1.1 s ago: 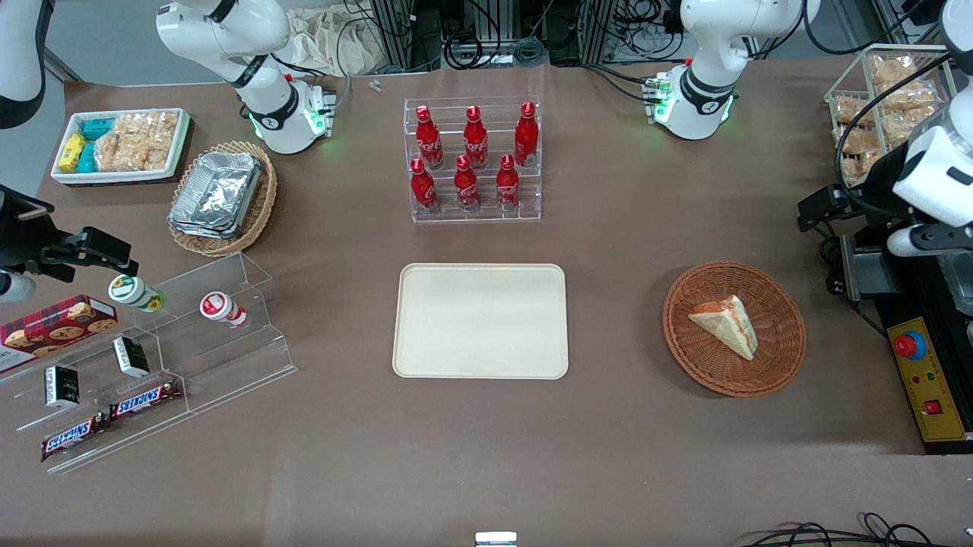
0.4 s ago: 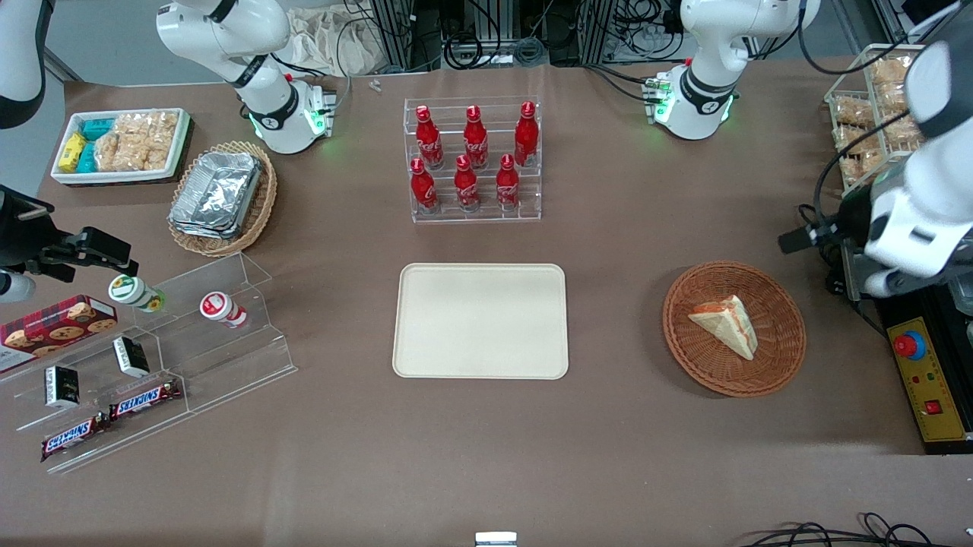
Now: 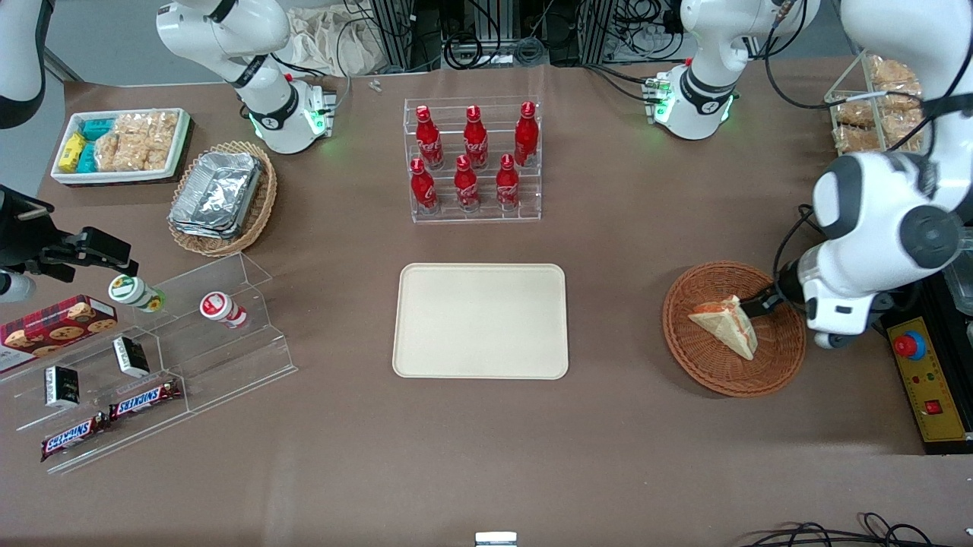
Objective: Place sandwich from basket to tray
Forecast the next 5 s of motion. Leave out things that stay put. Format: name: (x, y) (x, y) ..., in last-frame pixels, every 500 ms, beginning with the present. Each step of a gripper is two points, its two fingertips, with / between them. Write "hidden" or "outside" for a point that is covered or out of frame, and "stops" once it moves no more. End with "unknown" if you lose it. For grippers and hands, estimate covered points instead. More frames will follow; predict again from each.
triangular sandwich: (727, 324) (728, 324) (733, 324) (660, 303) (595, 301) (575, 307) (554, 312) stops
gripper: (749, 310)/(783, 283) (724, 333)/(749, 303) (733, 329)/(743, 316) (666, 292)/(675, 289) (566, 287)/(575, 288) (556, 298)/(563, 299) (548, 303)/(562, 305) (545, 327)/(588, 329) (670, 298)/(725, 291) (791, 226)/(854, 219) (816, 184)/(880, 178)

